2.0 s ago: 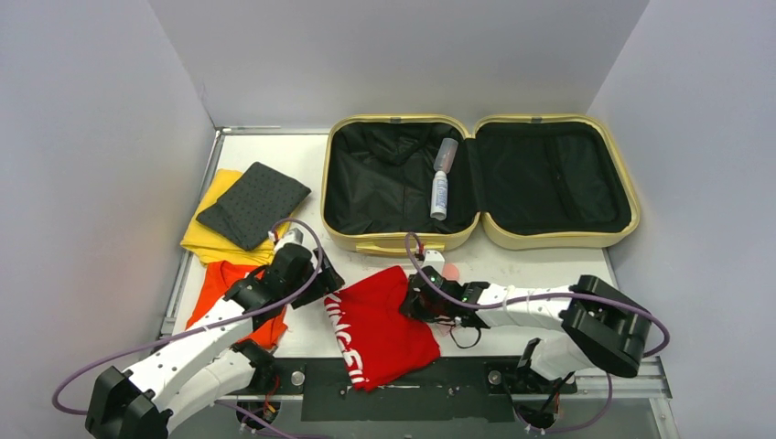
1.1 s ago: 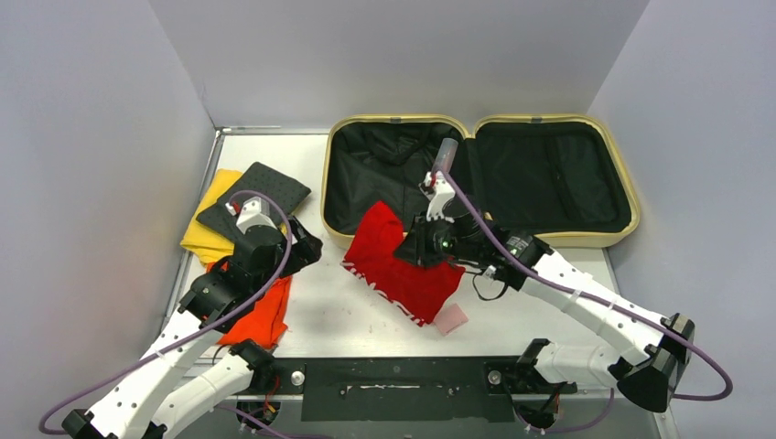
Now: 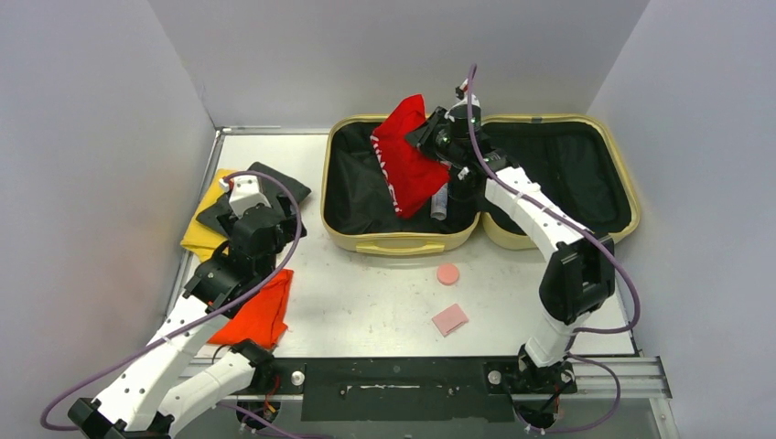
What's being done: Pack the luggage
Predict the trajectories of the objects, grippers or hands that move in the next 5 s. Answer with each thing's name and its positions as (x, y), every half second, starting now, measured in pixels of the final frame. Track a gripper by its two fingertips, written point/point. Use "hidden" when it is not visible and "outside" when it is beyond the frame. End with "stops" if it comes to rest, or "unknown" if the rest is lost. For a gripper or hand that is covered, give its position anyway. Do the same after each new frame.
red shirt with white lettering: (409, 158) (383, 154) (382, 171) (386, 178) stops
robot's left gripper: (259, 223)/(292, 212) (247, 235)/(280, 224) (246, 232)/(279, 221) (248, 232)/(281, 221) (251, 232)/(284, 222) (251, 232)/(284, 223) (249, 234)/(283, 223) (237, 240)/(258, 218) (220, 221)/(234, 198) (218, 209)/(235, 188) (227, 217)/(237, 205)
robot's right gripper: (405, 136)/(407, 137) (381, 132)/(382, 133) (391, 153)/(392, 154) (401, 153)/(413, 167) (381, 150)/(395, 155) (407, 178)/(412, 182) (378, 164)/(400, 169) (369, 271)/(391, 262) (378, 290)/(398, 278) (386, 288)/(405, 275) (388, 289)/(406, 277)

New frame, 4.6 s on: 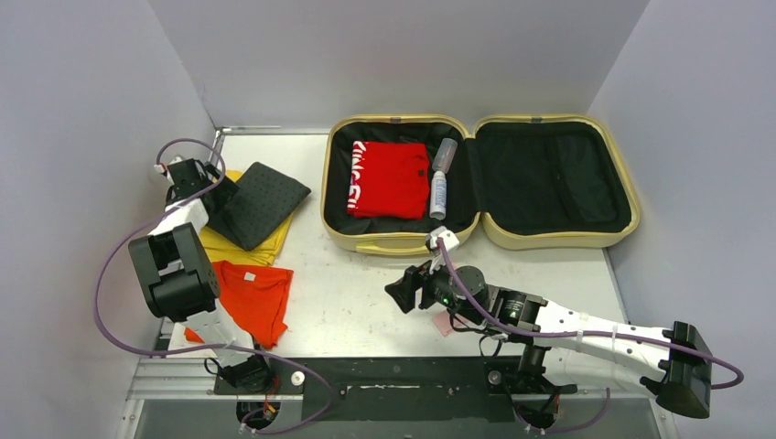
dark grey dotted cloth: (253, 205) (253, 202) (252, 199) (253, 205) (255, 210) (255, 210) (256, 210) (256, 209) (257, 207) (259, 213) (259, 219)
robot's left gripper: (218, 210)/(235, 190) (230, 214)/(236, 208) (225, 193)/(225, 192) (220, 216)/(220, 216) (207, 234)/(222, 205) (232, 248)/(248, 219) (237, 259)/(252, 229) (245, 247)/(250, 237) (247, 234)/(247, 234) (254, 248)/(256, 246) (239, 258)/(258, 228)

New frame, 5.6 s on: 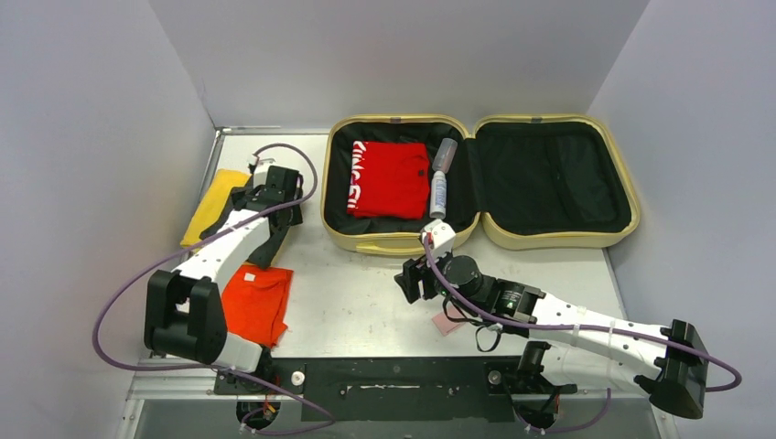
dark grey dotted cloth: (253, 219) (253, 219) (255, 218) (255, 218) (256, 214) (264, 186) (285, 158) (302, 159) (310, 173) (314, 191) (323, 204)
robot's left gripper: (249, 227)/(283, 219) (266, 230)/(299, 235) (254, 226)/(279, 229) (248, 225)/(271, 226) (265, 226)/(267, 226) (252, 188)/(253, 188) (257, 143)/(258, 143) (284, 135)/(284, 135) (299, 163)/(299, 163) (308, 179)/(309, 179) (331, 187)/(332, 187)
robot's right gripper: (396, 277)/(416, 264) (398, 275)/(417, 262) (398, 275)/(418, 262) (399, 276)/(418, 263) (399, 276)/(419, 263) (400, 277)/(420, 264) (399, 273)/(419, 260) (399, 220)/(422, 218) (338, 180)/(358, 188) (306, 176)/(326, 193) (311, 163)/(325, 175)

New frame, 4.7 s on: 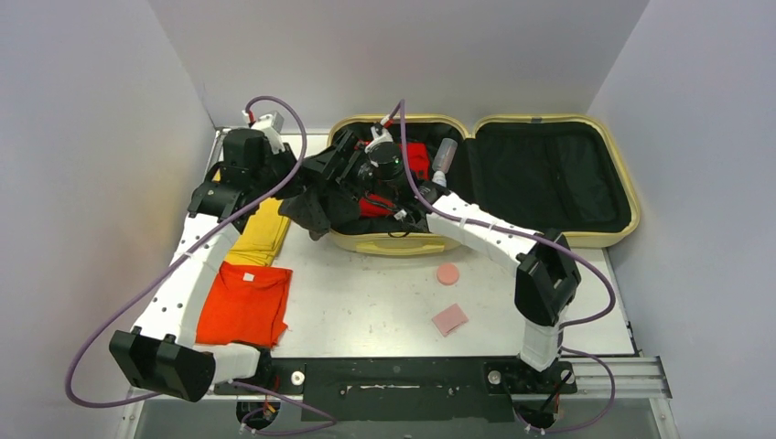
dark grey dotted cloth: (316, 195) (333, 195) (357, 146) (372, 145) (385, 156) (397, 167) stops
robot's left gripper: (312, 180)/(313, 180) (334, 188)/(335, 188) (287, 178)/(322, 174) (266, 216)/(303, 212) (263, 233)/(299, 228) (264, 231)/(301, 226) (266, 230)/(302, 226) (313, 173)/(343, 165) (355, 185)/(385, 180) (349, 186)/(380, 182) (356, 191)/(373, 189)
robot's right gripper: (303, 166)/(322, 183) (321, 167)/(324, 169) (357, 133)/(359, 134) (362, 113)/(363, 114) (366, 123)/(367, 124) (411, 140)/(420, 148) (417, 144)/(439, 156) (415, 170)/(436, 181) (420, 184)/(425, 187) (419, 188)/(420, 189) (416, 189)/(417, 190)

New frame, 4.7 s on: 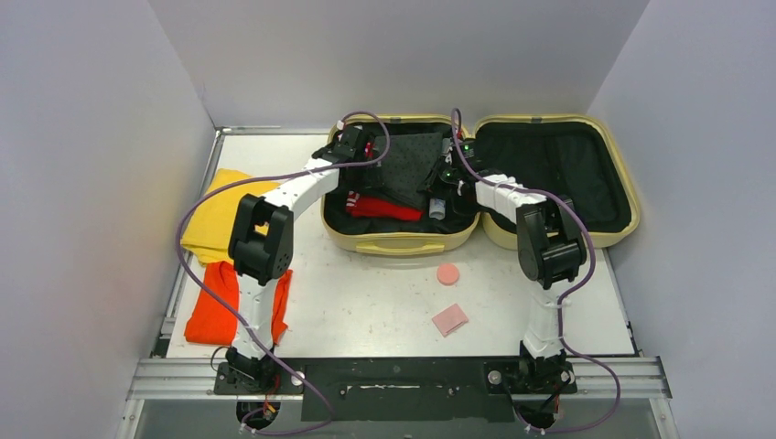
robot's left gripper: (348, 189)/(377, 184) (360, 191)/(368, 189) (362, 184)/(366, 183) (348, 183)/(377, 172) (360, 184)/(372, 178) (368, 179)/(369, 179) (364, 150)/(364, 150) (359, 134)/(359, 134) (367, 98)/(368, 98) (366, 160)/(366, 160) (353, 99)/(353, 99)
robot's right gripper: (417, 189)/(418, 190) (415, 189)/(417, 190) (413, 187)/(415, 187) (413, 186)/(414, 187) (413, 187)/(414, 188) (412, 182)/(414, 183) (413, 139)/(414, 139) (409, 142)/(410, 143) (415, 113)/(416, 114) (415, 171)/(416, 171) (405, 114)/(406, 115)

